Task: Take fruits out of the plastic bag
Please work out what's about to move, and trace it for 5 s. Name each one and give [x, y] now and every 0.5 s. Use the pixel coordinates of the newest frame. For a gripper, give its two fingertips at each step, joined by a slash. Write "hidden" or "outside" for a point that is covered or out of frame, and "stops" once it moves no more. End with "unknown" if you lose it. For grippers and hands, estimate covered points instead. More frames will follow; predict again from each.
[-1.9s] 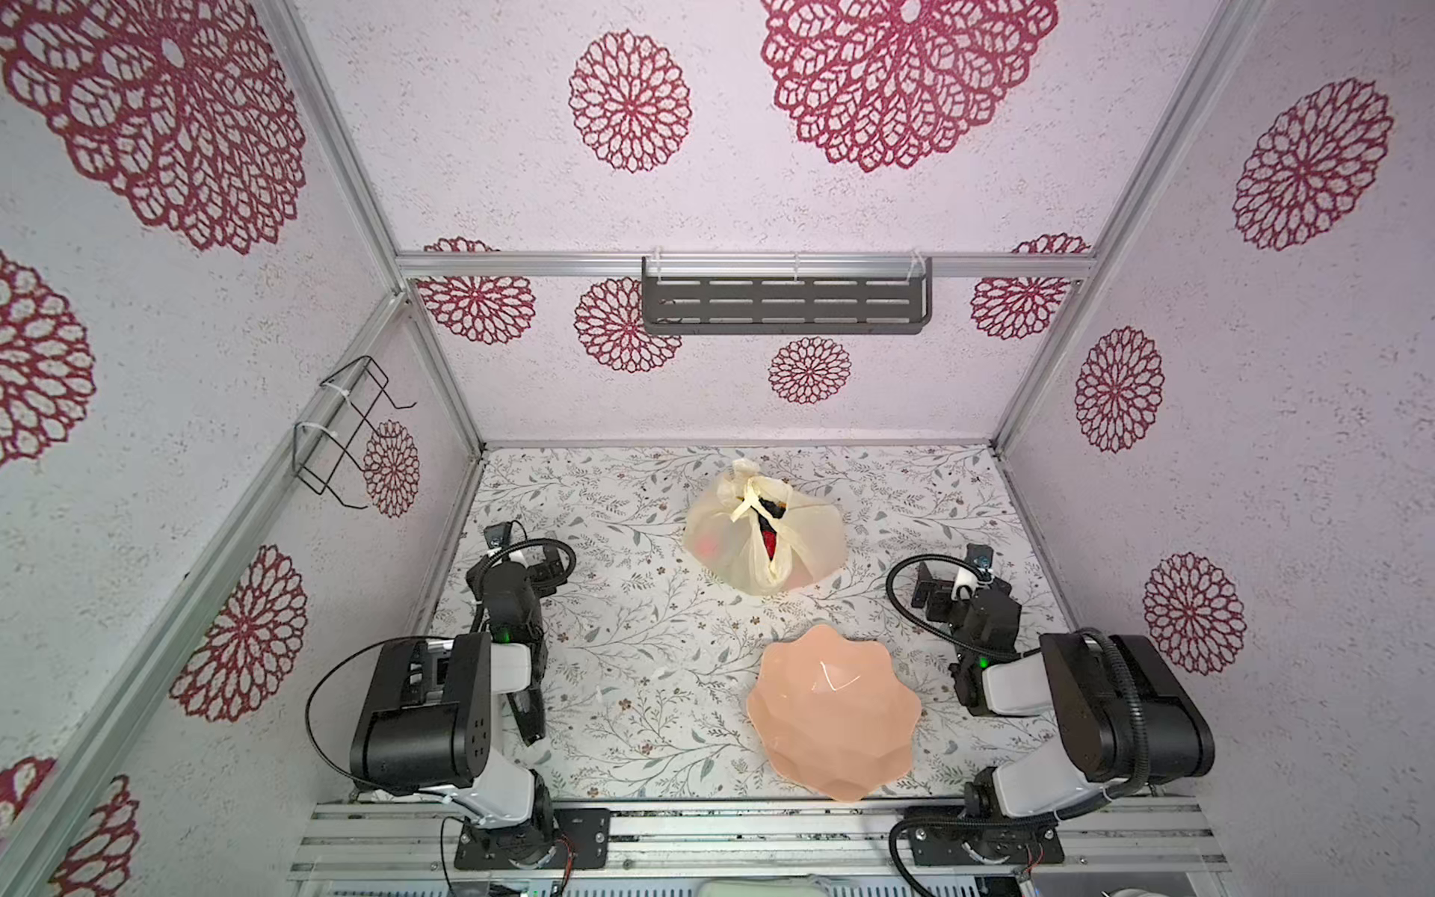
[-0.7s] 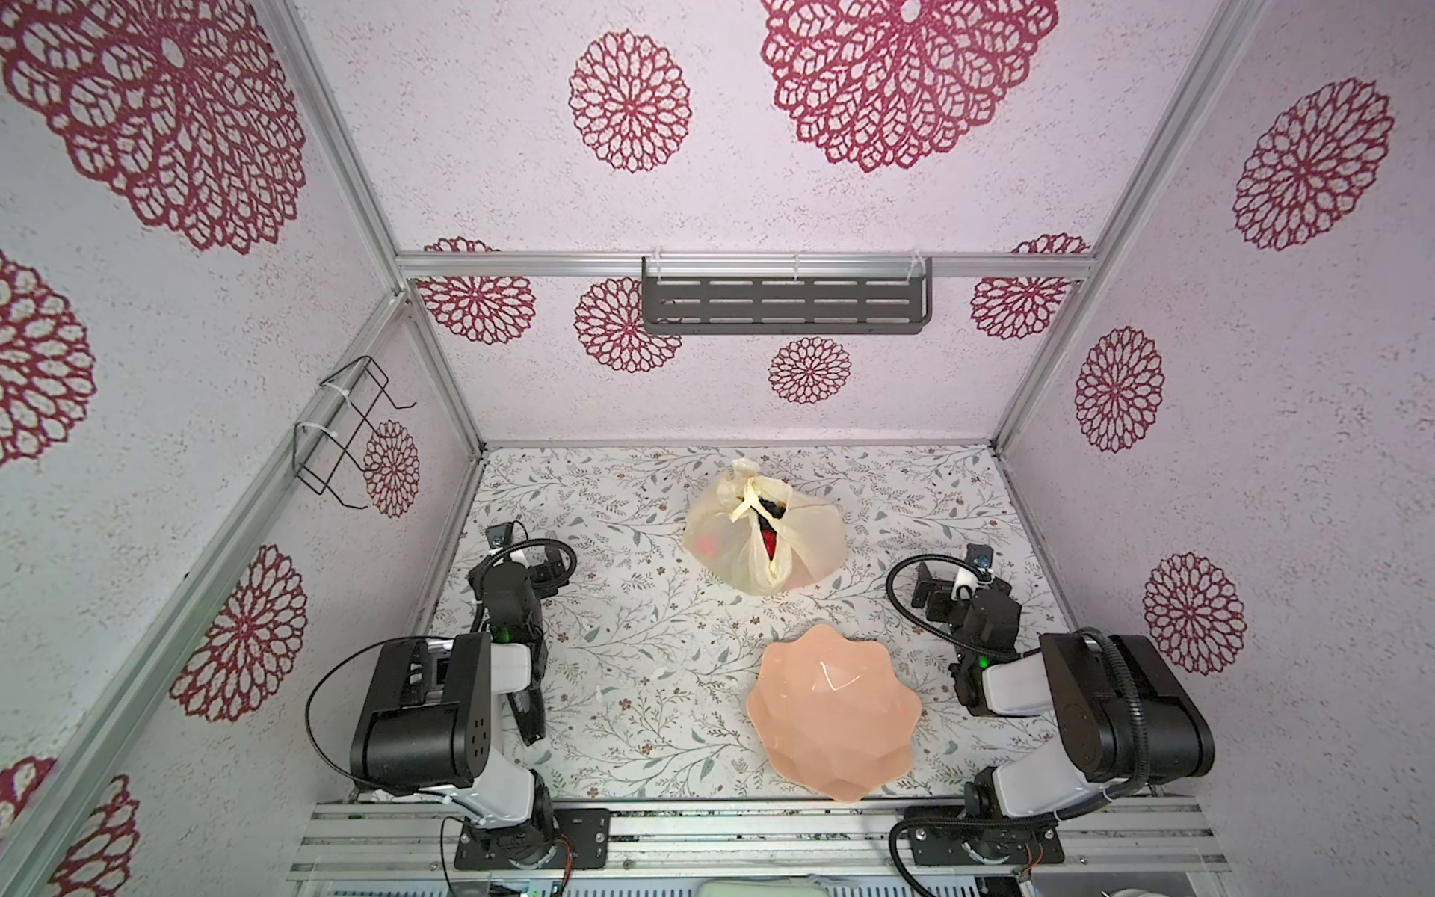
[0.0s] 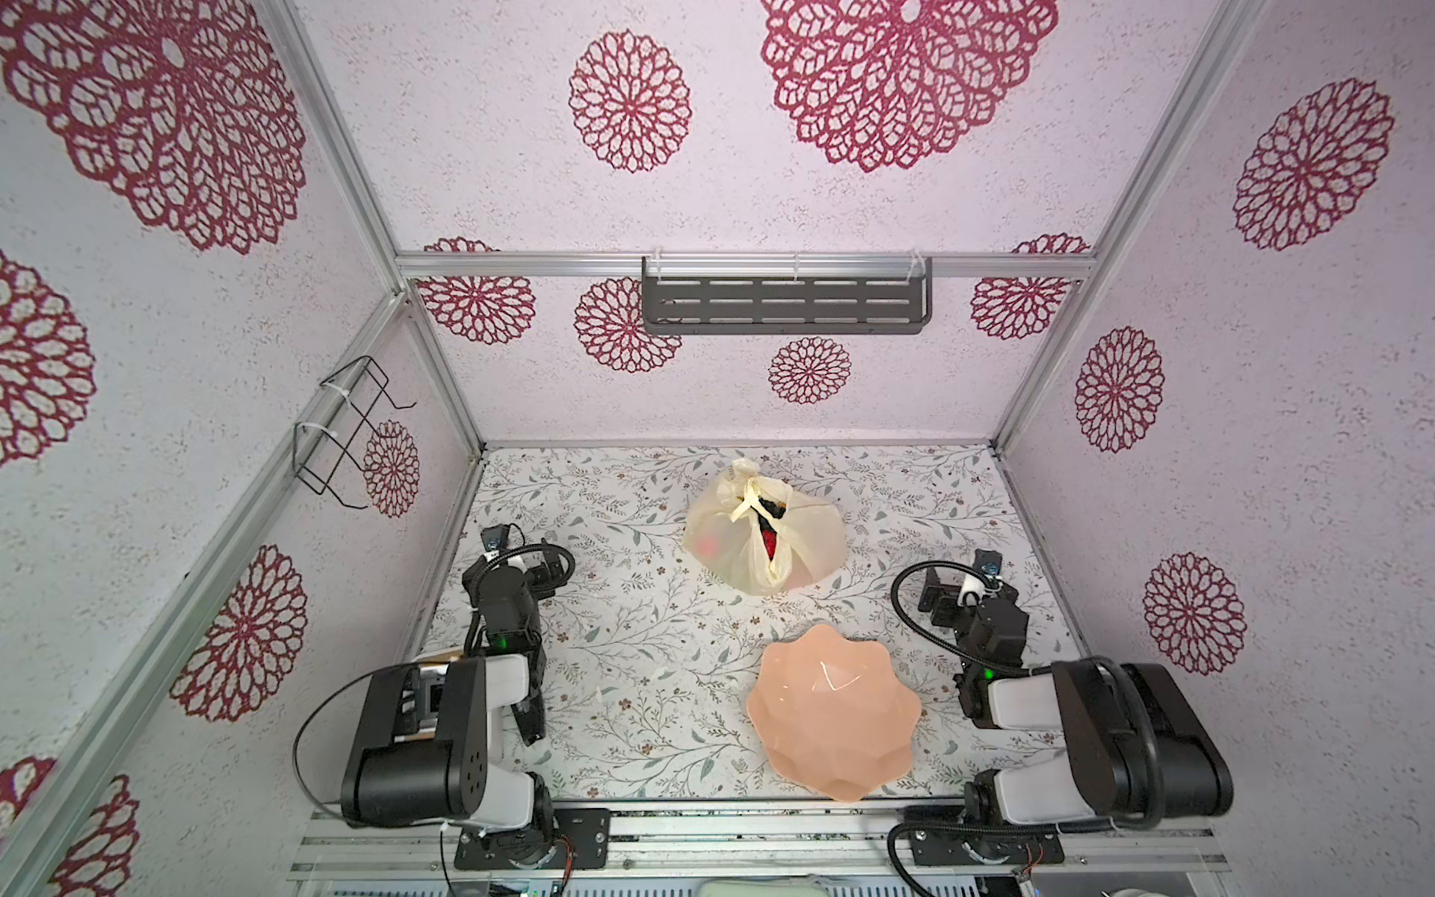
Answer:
pale yellow plastic bag: [765, 534] [765, 534] [765, 534] [759, 534] [754, 532] [754, 530] [759, 535] [765, 540] [746, 515] [670, 538] [657, 520]
robot's left gripper: [484, 556]/[541, 540] [561, 459]/[623, 461] [671, 506]/[713, 535] [701, 514]/[736, 540] [709, 489]/[741, 513] [720, 479]/[722, 480] [664, 512]/[666, 512] [706, 520]/[708, 520] [635, 434]/[637, 434] [509, 459]/[511, 459] [517, 416]/[518, 416]
robot's right gripper: [932, 567]/[988, 571] [945, 475]/[995, 468] [818, 539]/[841, 507] [764, 538]/[787, 501] [766, 510]/[769, 505] [776, 502]/[776, 502] [889, 506]/[893, 505] [809, 493]/[849, 465] [794, 339]/[794, 339] [778, 395]/[778, 395] [766, 370]/[766, 370]

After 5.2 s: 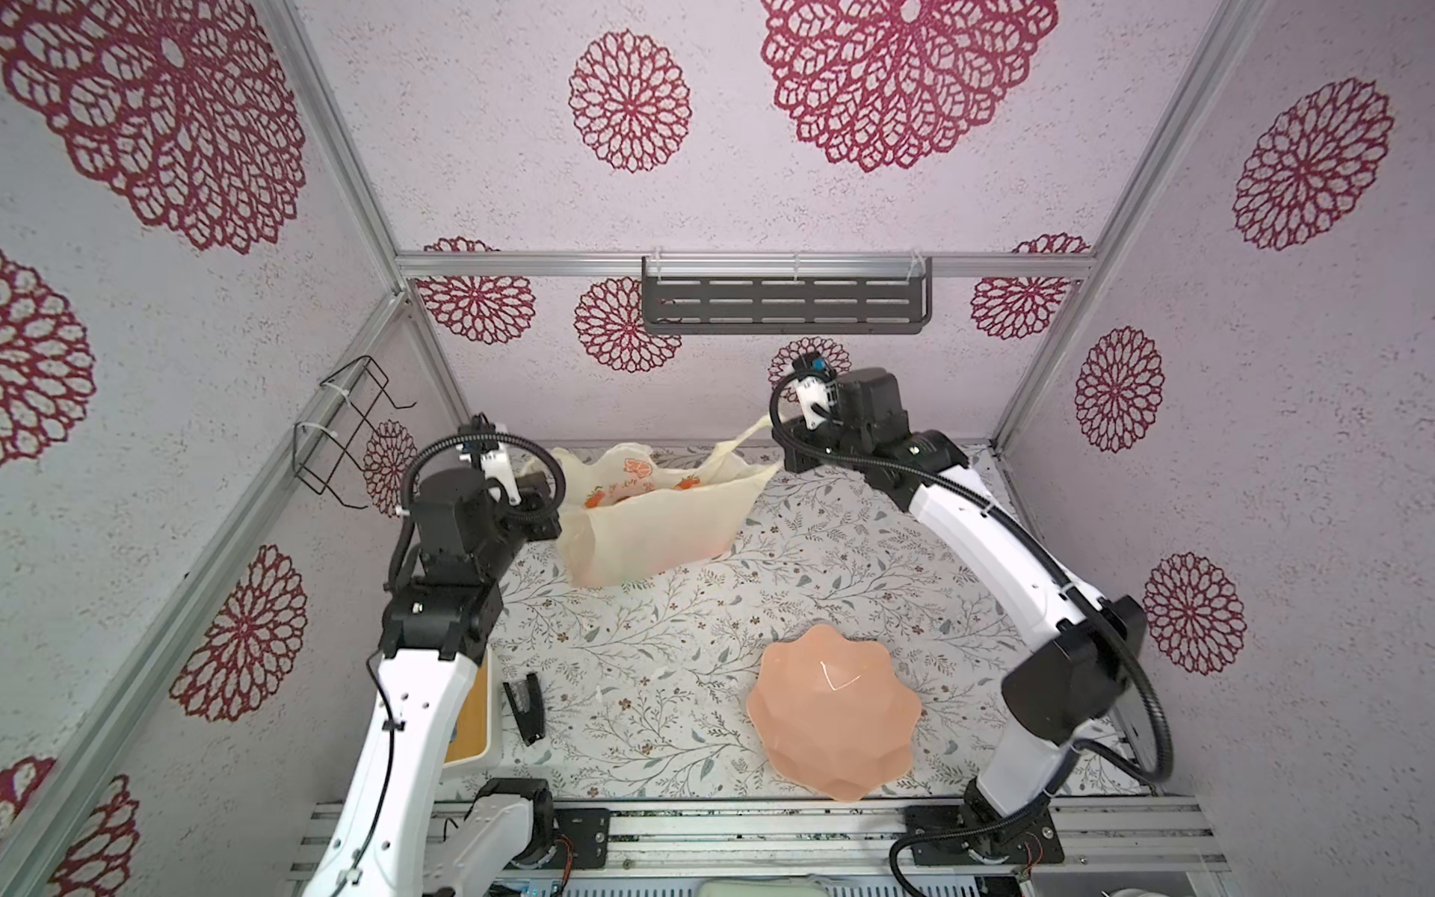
pale yellow plastic bag: [652, 514] [659, 556] [643, 572] [642, 573] [641, 574] [641, 574] [648, 590] [661, 619] [659, 619] [663, 601] [682, 546]
red apple: hidden [684, 549] [686, 552] hidden hidden [657, 576] [665, 581] [681, 589] [678, 594] [679, 597] hidden
robot's left gripper: [539, 479]/[540, 479] [606, 605]/[607, 606] [609, 608]/[610, 609] [577, 618]/[578, 618] [585, 627]/[586, 627] [582, 629]/[583, 629] [570, 626]/[571, 626] [573, 623]/[574, 624] [571, 623]/[572, 623] [556, 621]/[558, 621] [534, 530]/[536, 529]
robot's right gripper: [777, 432]/[778, 431] [790, 506]/[819, 483] [692, 524]/[697, 513] [648, 582]/[657, 567] [629, 552]/[661, 522] [634, 542]/[666, 520] [709, 540]/[745, 513] [674, 559]/[683, 542] [656, 571]/[659, 544] [702, 594]/[712, 549] [671, 506]/[698, 480]

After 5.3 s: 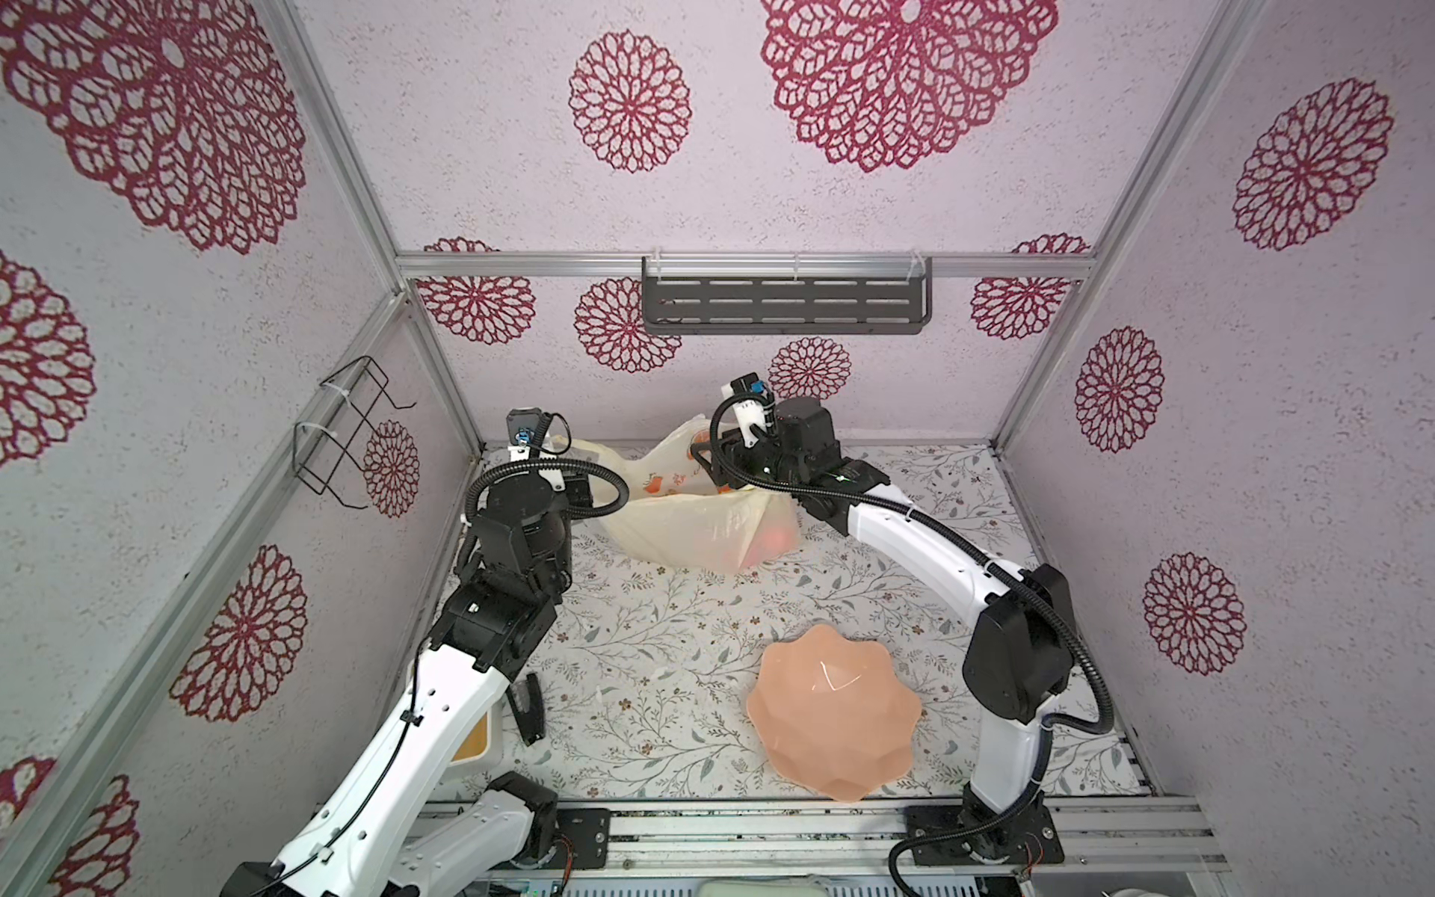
pale yellow plastic bag: [695, 509] [699, 556] [701, 595] [694, 602] [688, 608] [691, 599] [682, 592] [646, 567] [650, 581] [649, 610] [651, 610]
red apple: hidden hidden hidden hidden [697, 608] hidden [679, 621] [659, 588] [655, 593] [657, 597] hidden
robot's left gripper: [537, 444]/[539, 444] [559, 552]/[560, 552] [579, 575]/[580, 575] [542, 556]/[544, 556] [566, 529]/[568, 529] [560, 523]/[561, 523] [546, 522]/[548, 522] [539, 591]/[541, 591] [554, 608]/[555, 608] [536, 613]/[538, 613] [579, 624]/[580, 625]
robot's right gripper: [691, 450]/[720, 433] [707, 576]/[723, 549] [695, 558]/[693, 528] [673, 511]/[674, 498] [653, 575]/[654, 570] [662, 602]/[663, 598] [661, 537]/[672, 506] [680, 588]/[699, 548] [644, 617]/[663, 574] [652, 671]/[659, 627] [631, 625]/[651, 583]

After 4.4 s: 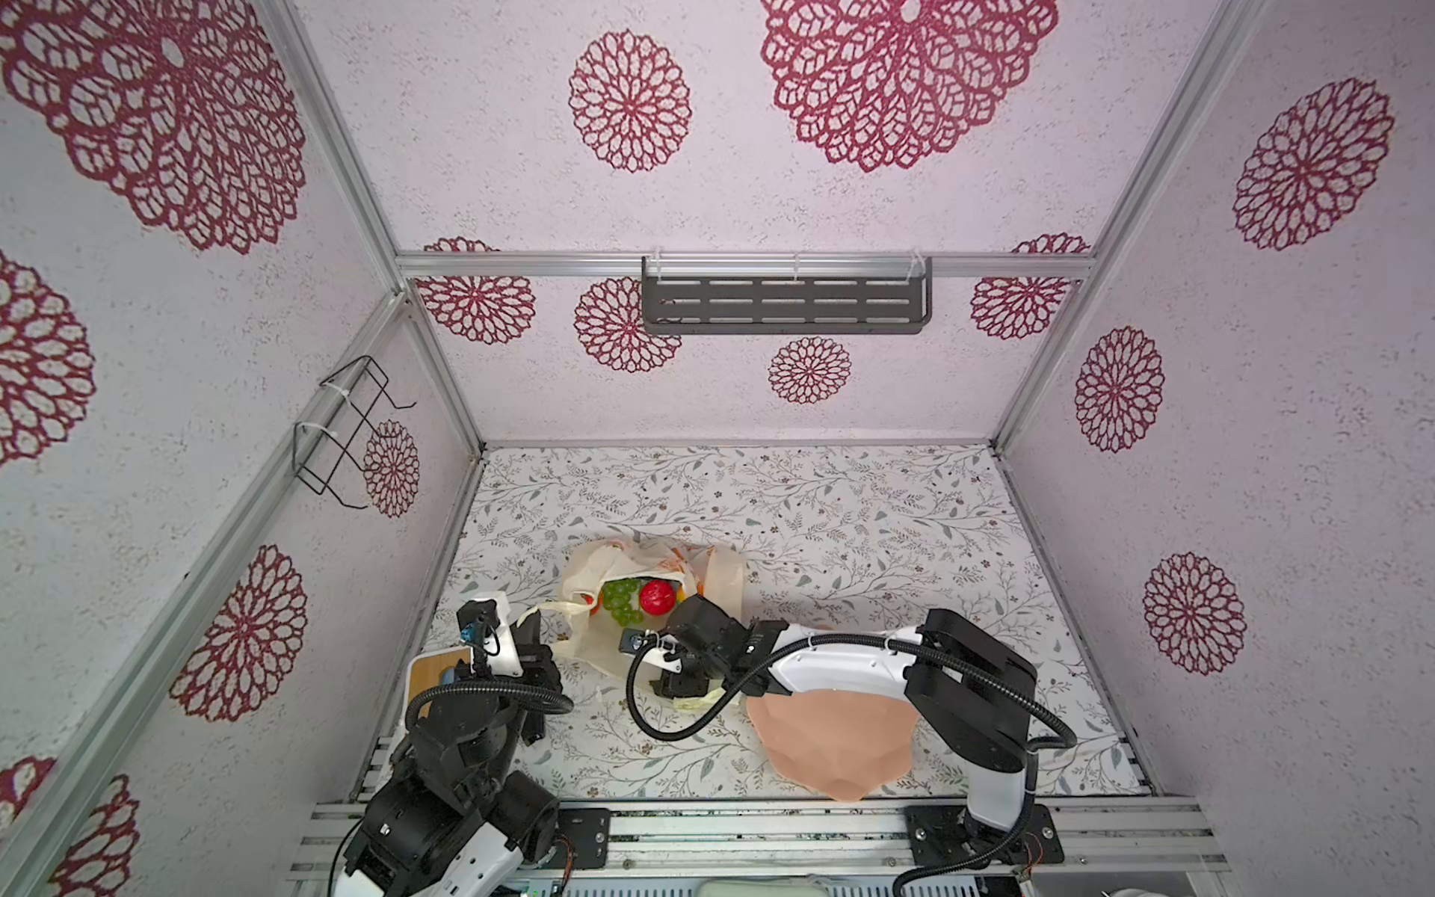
robot's left gripper: [536, 612]/[537, 612] [572, 622]/[573, 622] [547, 629]/[554, 630] stops
robot's right gripper: [655, 678]/[661, 634] [634, 631]/[651, 588] [639, 619]/[665, 581] [645, 625]/[671, 589] [649, 616]/[662, 598] [642, 615]/[653, 598] [636, 613]/[658, 583] [645, 615]/[664, 590] [645, 606]/[654, 595] [641, 600]/[648, 591] [634, 612]/[659, 579]

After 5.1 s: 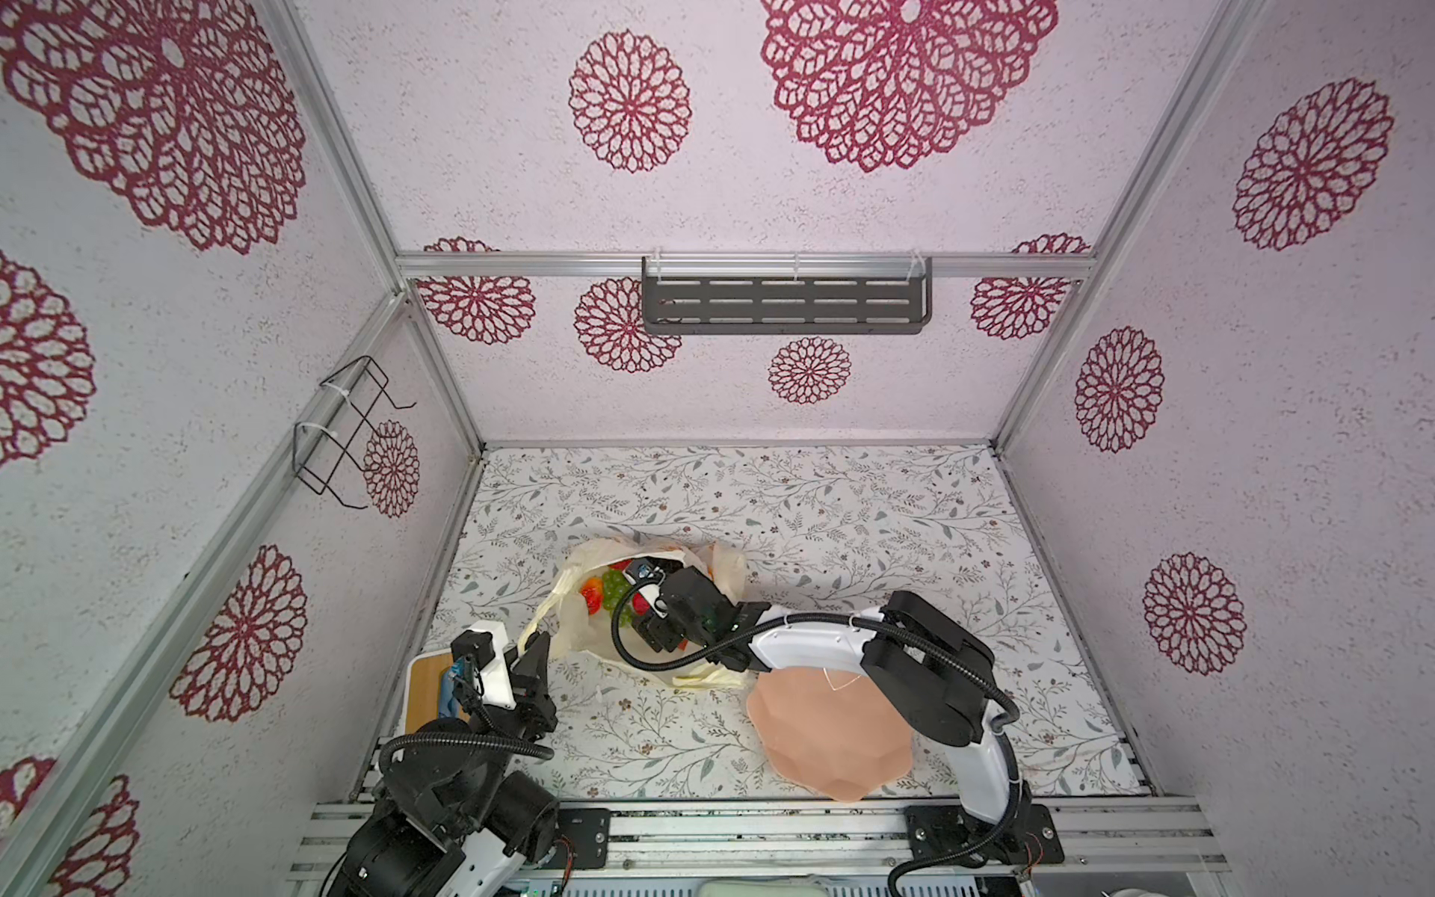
red apple: [648, 601] hidden [646, 594] [649, 592] [654, 600] [736, 632] [768, 661] [789, 688] [811, 716] [827, 731] [817, 717]
robot's right gripper: [635, 614]/[662, 580] [636, 599]/[657, 576] [638, 602]/[654, 582] [631, 590]/[649, 568] [639, 599]/[655, 574] [727, 628]/[745, 603] [784, 671]/[806, 655] [801, 685]/[826, 673] [796, 682]/[838, 663] [793, 664]/[835, 635] [754, 649]/[783, 611]

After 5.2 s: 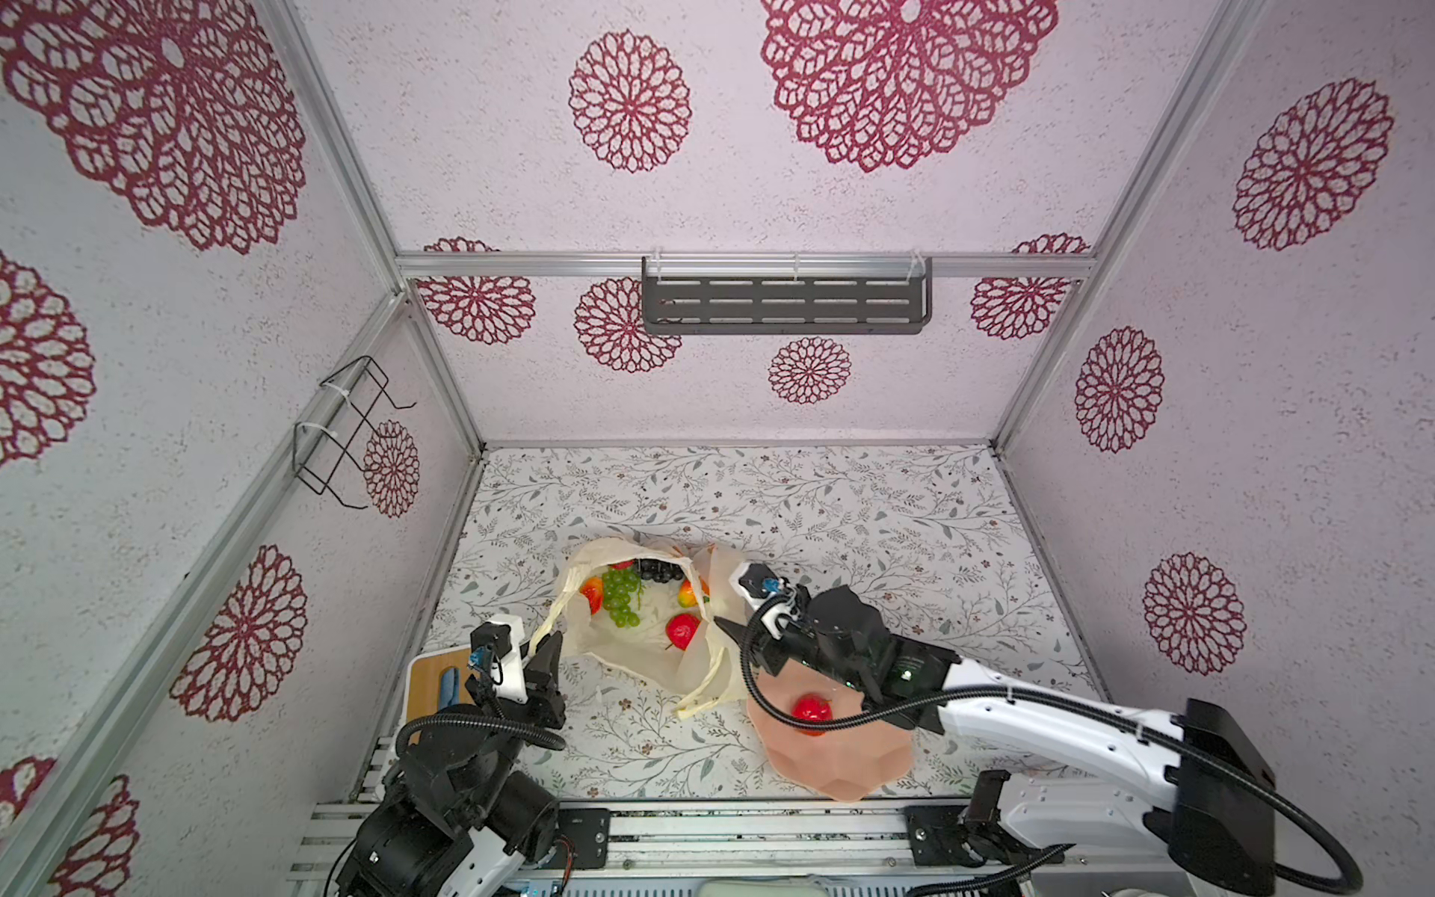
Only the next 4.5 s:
robot's right gripper: [717, 618]/[739, 585] [633, 561]/[644, 547] [653, 554]/[664, 545] [651, 561]/[663, 551] [629, 609]/[641, 588] [631, 629]/[648, 597] [644, 630]/[667, 592] [649, 653]/[662, 621] [634, 650]/[647, 612] [652, 643]/[672, 602]

